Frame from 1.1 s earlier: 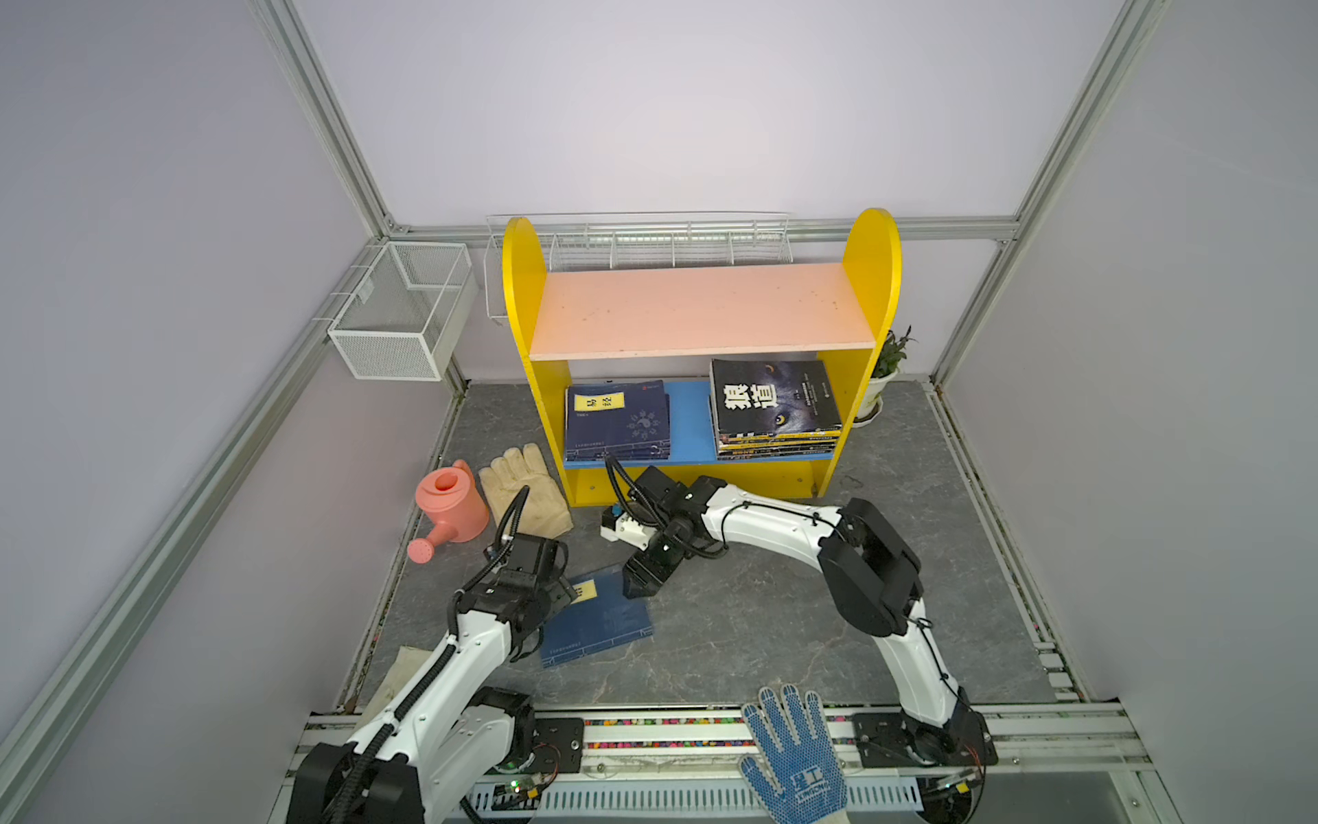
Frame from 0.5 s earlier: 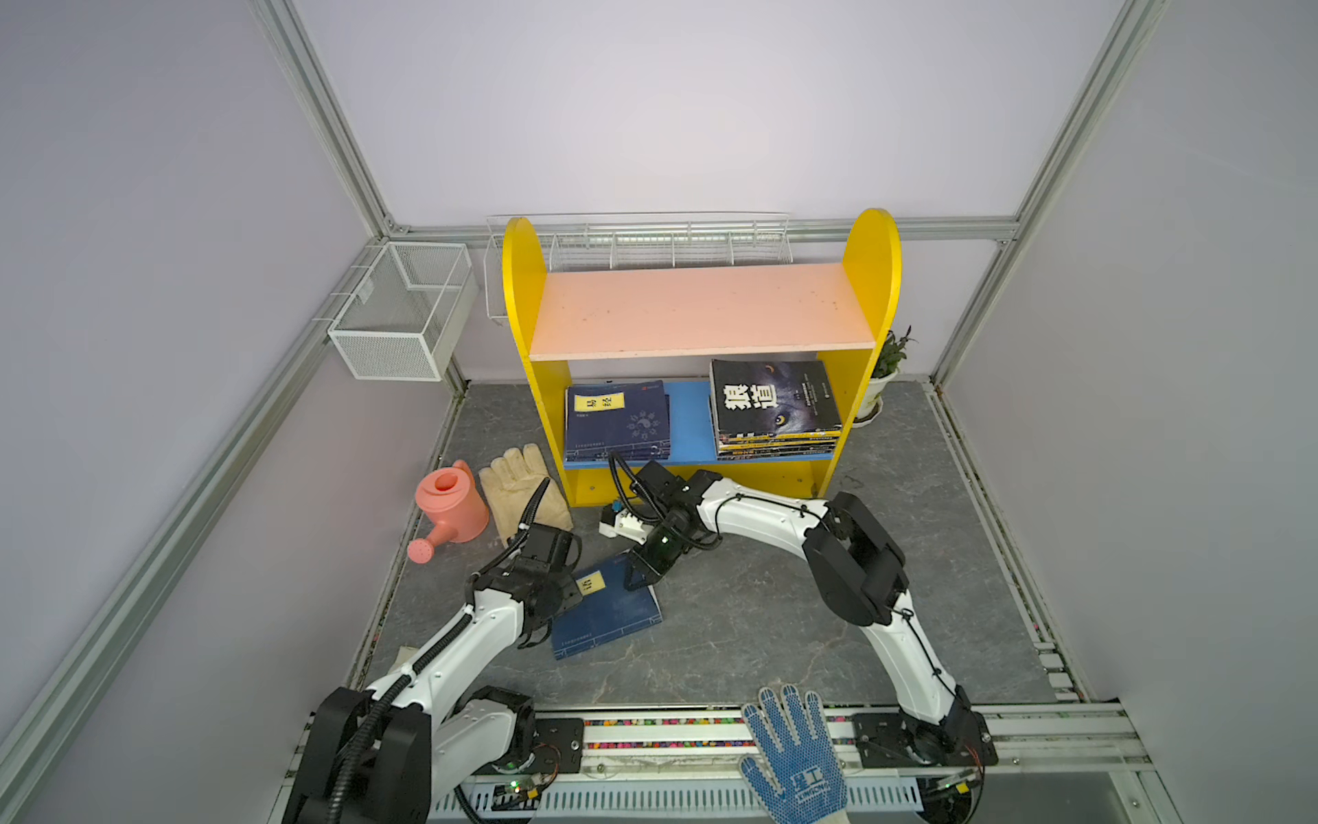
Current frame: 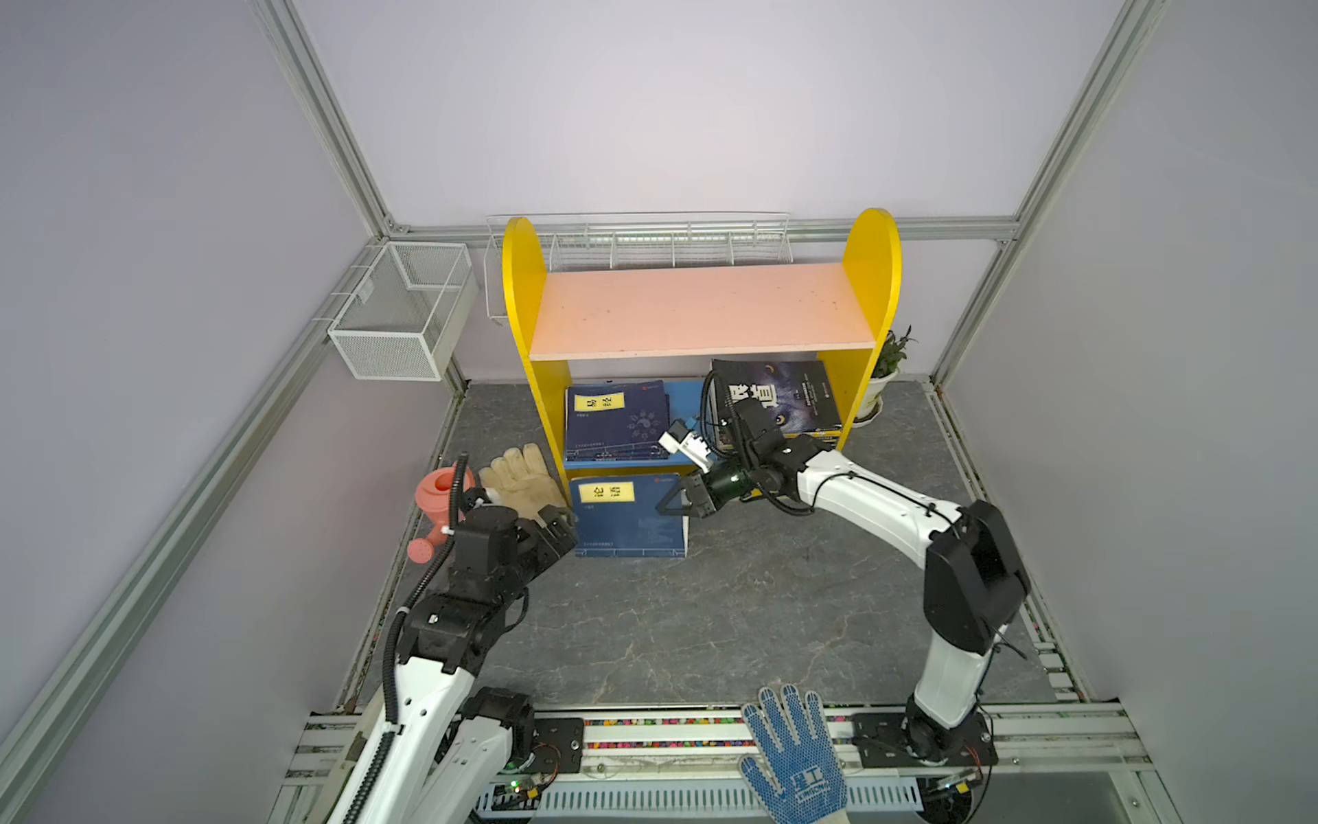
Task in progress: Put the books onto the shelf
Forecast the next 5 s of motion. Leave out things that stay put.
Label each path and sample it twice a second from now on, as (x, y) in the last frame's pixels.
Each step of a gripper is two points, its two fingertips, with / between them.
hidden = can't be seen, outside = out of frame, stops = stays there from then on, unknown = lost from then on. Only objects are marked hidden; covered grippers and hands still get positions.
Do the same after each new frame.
blue book with yellow label: (630, 517) (626, 490) (616, 479) (605, 467) (595, 455) (616, 436) (631, 411) (623, 403) (613, 407) stops
robot's left gripper: (526, 548)/(570, 514) (581, 517)/(600, 504) (580, 503)/(583, 501) (568, 491)/(570, 490) (565, 483)/(567, 482) (559, 500)/(577, 481) (519, 567)/(546, 529) (514, 580)/(542, 541) stops
robot's right gripper: (658, 511)/(659, 510) (660, 487)/(660, 487) (701, 450)/(715, 449) (658, 484)/(668, 482) (650, 480)/(654, 480) (655, 463)/(656, 463) (683, 428)/(686, 428) (652, 431)/(655, 431) (644, 422)/(660, 424) (645, 420)/(676, 423) (639, 426)/(672, 428)

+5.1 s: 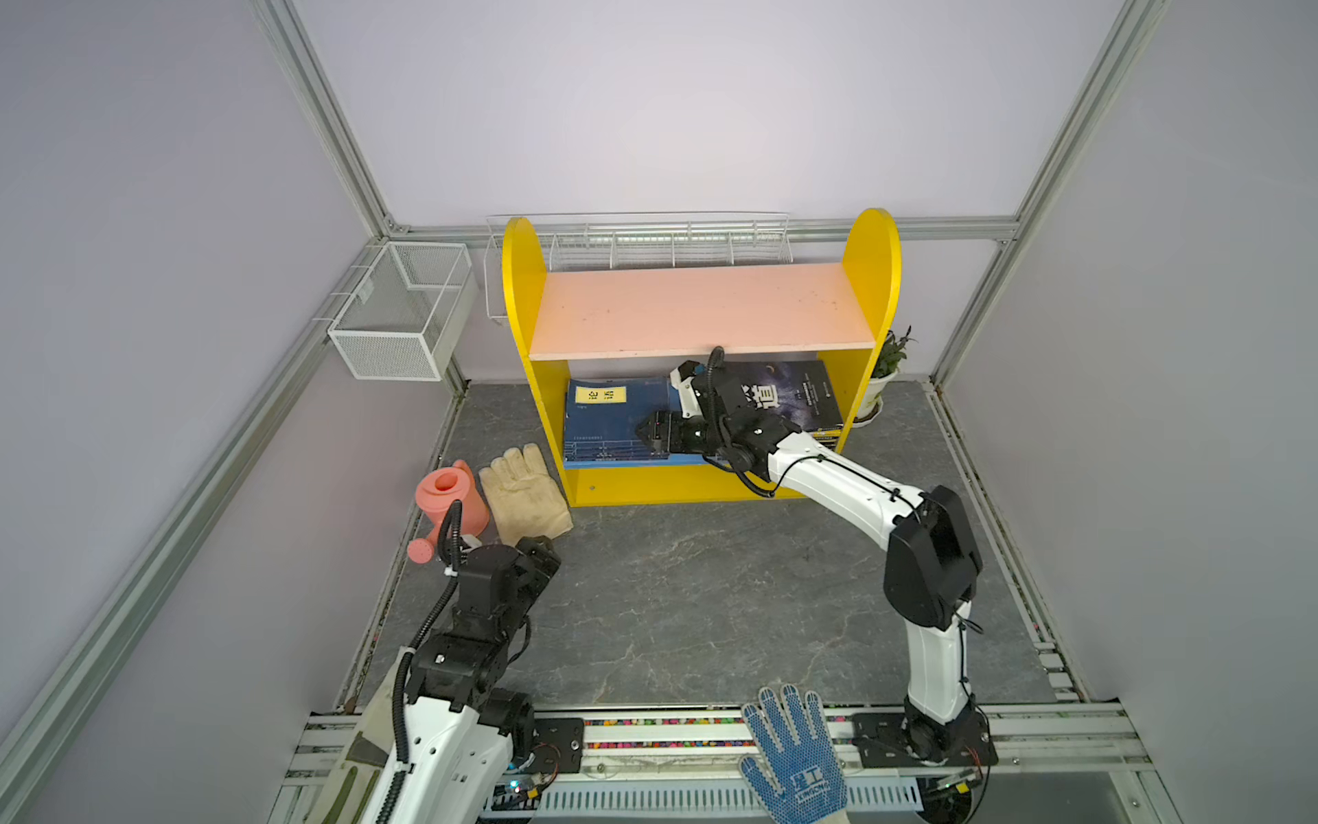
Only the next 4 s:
robot's left gripper: (519, 580)/(546, 541) (519, 580)/(546, 542) (507, 581)/(542, 538) (449, 553)/(500, 512) (453, 546)/(503, 518) (481, 496)/(532, 480) stops
robot's right gripper: (637, 429)/(670, 431) (639, 437)/(673, 435) (724, 447)/(764, 446) (881, 492)/(938, 512) (884, 482)/(939, 498) (877, 508)/(933, 521) (849, 492)/(896, 494) (869, 491)/(915, 494) (861, 489)/(905, 490)

